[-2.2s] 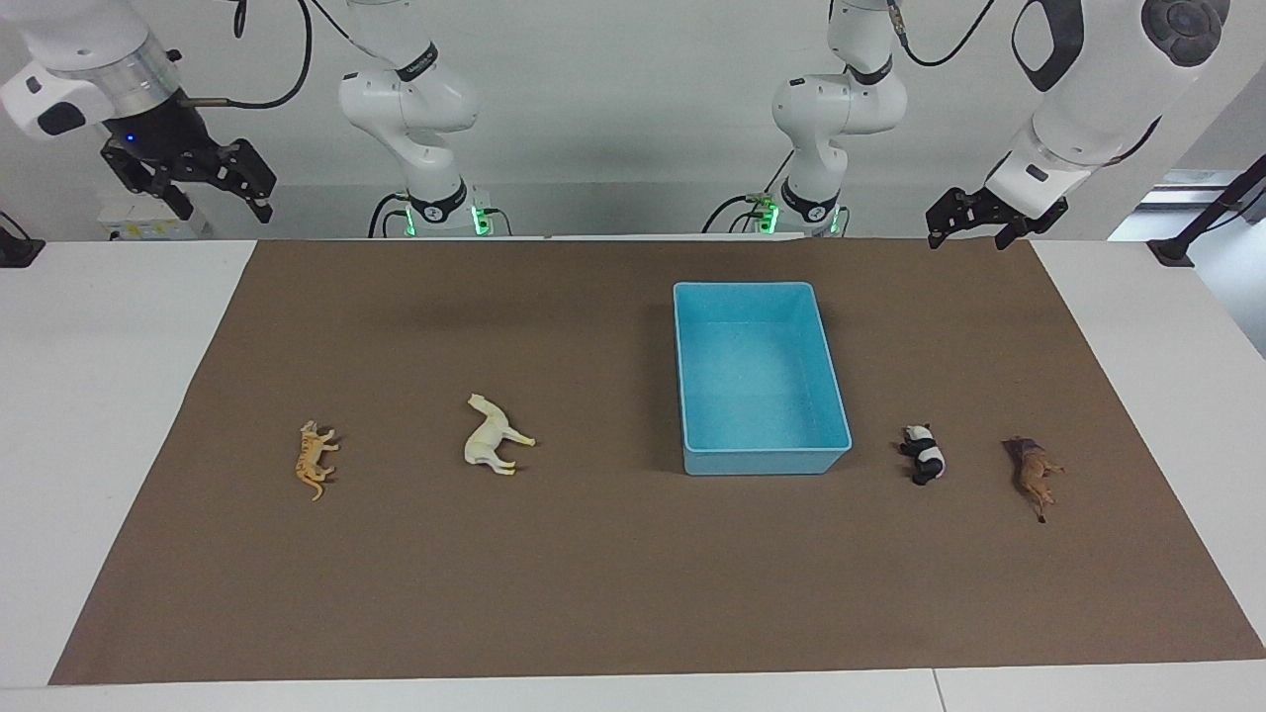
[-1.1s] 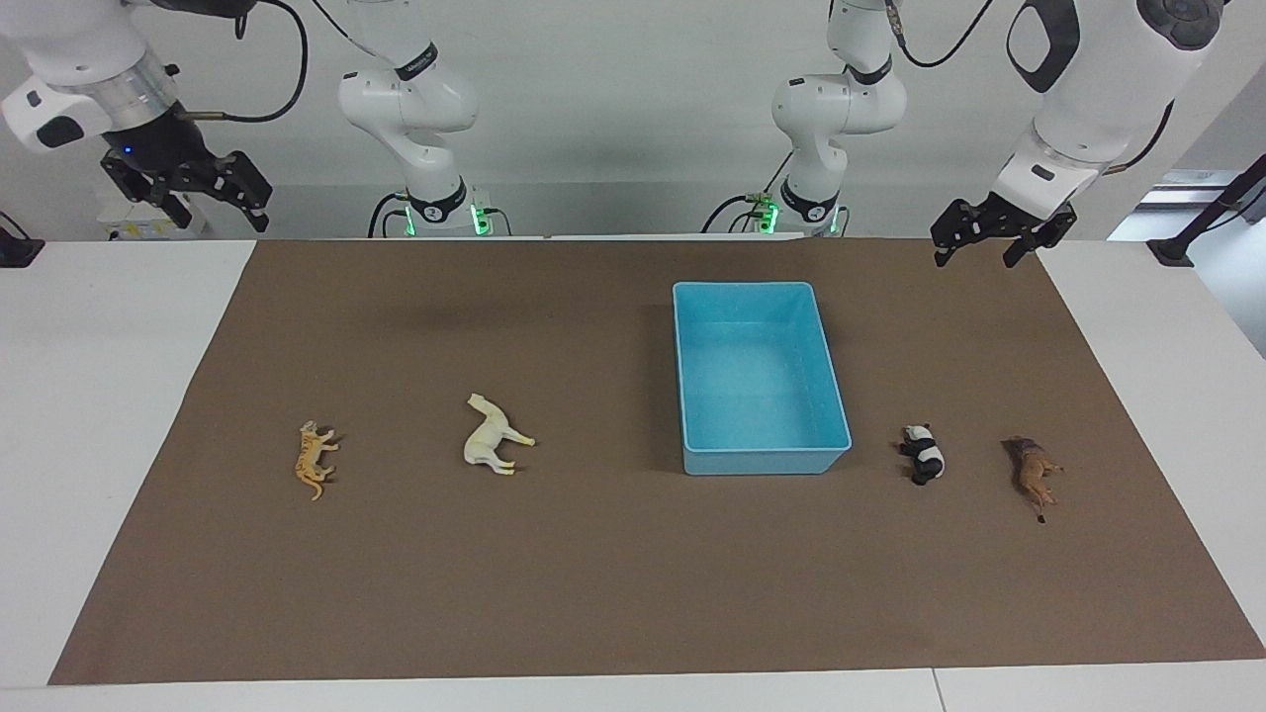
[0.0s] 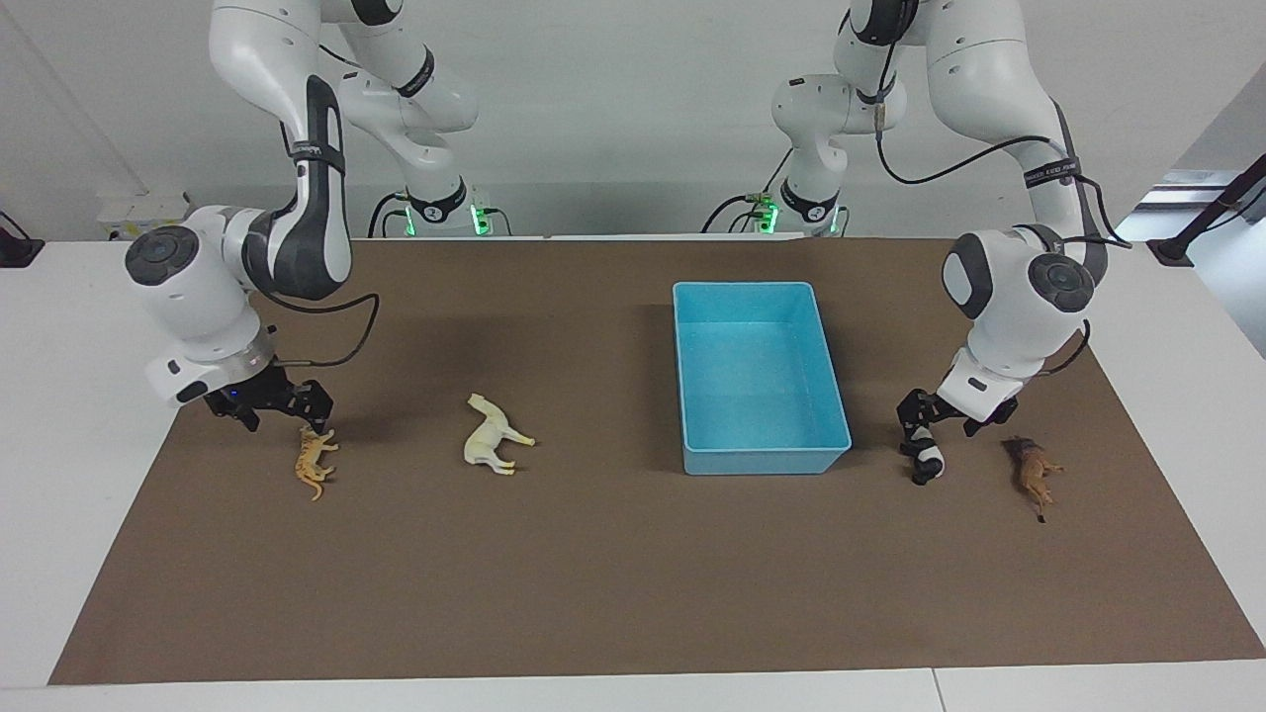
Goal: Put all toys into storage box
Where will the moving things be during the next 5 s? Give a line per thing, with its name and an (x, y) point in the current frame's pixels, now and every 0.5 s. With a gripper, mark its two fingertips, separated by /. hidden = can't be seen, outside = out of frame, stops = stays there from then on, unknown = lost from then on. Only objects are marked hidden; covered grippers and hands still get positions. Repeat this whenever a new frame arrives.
orange toy tiger: (313, 457) (313, 457) (313, 457) (312, 458) (311, 460) (307, 446) (424, 345) (630, 282) (724, 309) (735, 340) (729, 353)
black and white toy panda: (922, 453) (922, 453) (922, 453) (928, 453) (939, 431) (884, 392) (737, 384) (710, 366) stops
robot's left gripper: (915, 432)/(971, 430) (910, 448)/(964, 445) (906, 457)/(958, 453) (913, 460)/(942, 456) (926, 422)/(957, 417) (792, 348)/(843, 337) (941, 364)/(1005, 362) (1028, 405)/(1093, 410) (1027, 443)/(1090, 447) (1028, 465)/(1090, 468) (1024, 471)/(1064, 473)
robot's right gripper: (260, 431)/(320, 432) (280, 459)/(339, 454) (282, 463)/(340, 457) (290, 466)/(336, 462) (302, 466)/(322, 465) (294, 414)/(316, 413) (397, 313)/(421, 315) (656, 273)/(677, 278) (726, 322)/(746, 326) (700, 316)/(754, 330) (559, 365)/(614, 394)

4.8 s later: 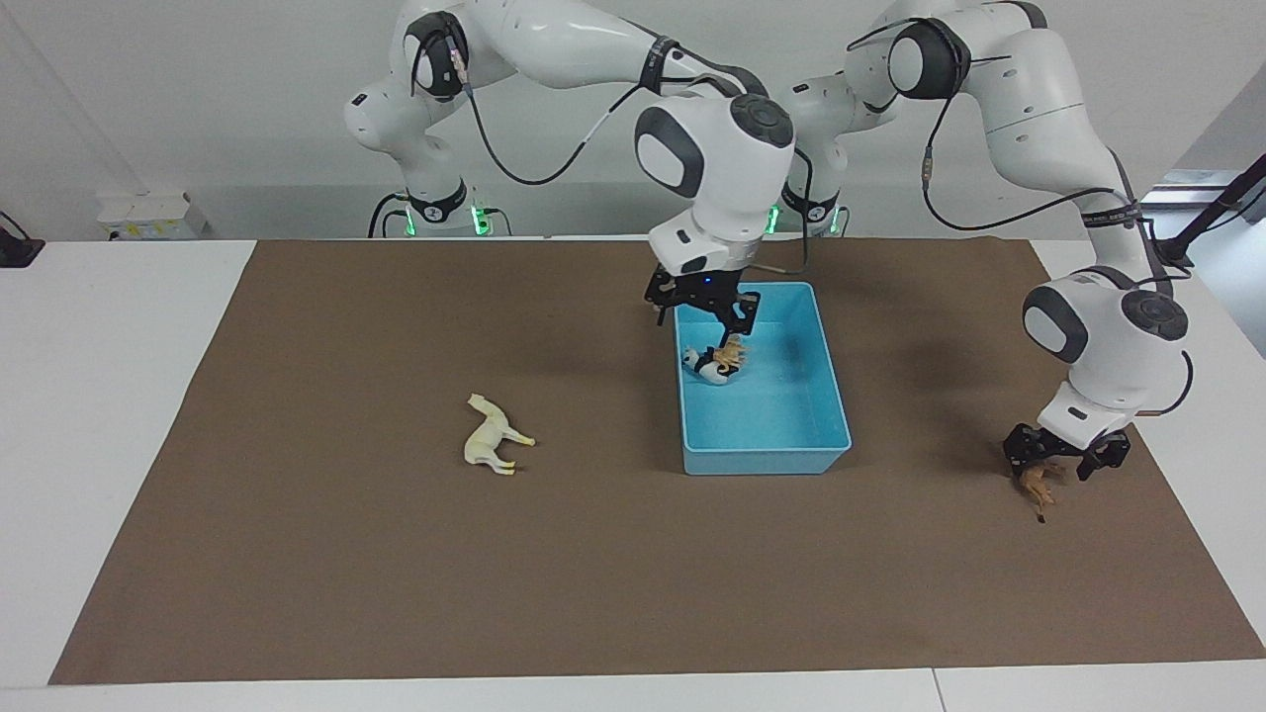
cream toy horse: (491, 435) (491, 435) (491, 435) (491, 435) (489, 437) (523, 397) (683, 352) (758, 396) (766, 419) stops
brown toy lion: (1033, 473) (1042, 471) (940, 404) (772, 388) (758, 388) stops
robot's left gripper: (1023, 468)/(1084, 472) (1028, 470)/(1051, 471) (931, 404)/(955, 400) (808, 364)/(866, 352) (950, 351)/(1014, 338) (968, 246)/(1031, 233) (955, 227)/(1021, 218) (952, 240)/(1017, 233) (945, 242)/(1011, 236) stops
robot's right gripper: (644, 330)/(701, 352) (491, 405)/(542, 435) (442, 427)/(493, 448) (458, 432)/(511, 445) (459, 441)/(506, 451) (482, 412)/(507, 419) (712, 344)/(739, 346) (747, 360)/(784, 364) (656, 325)/(715, 339) (327, 361)/(401, 359) (220, 281)/(292, 280)

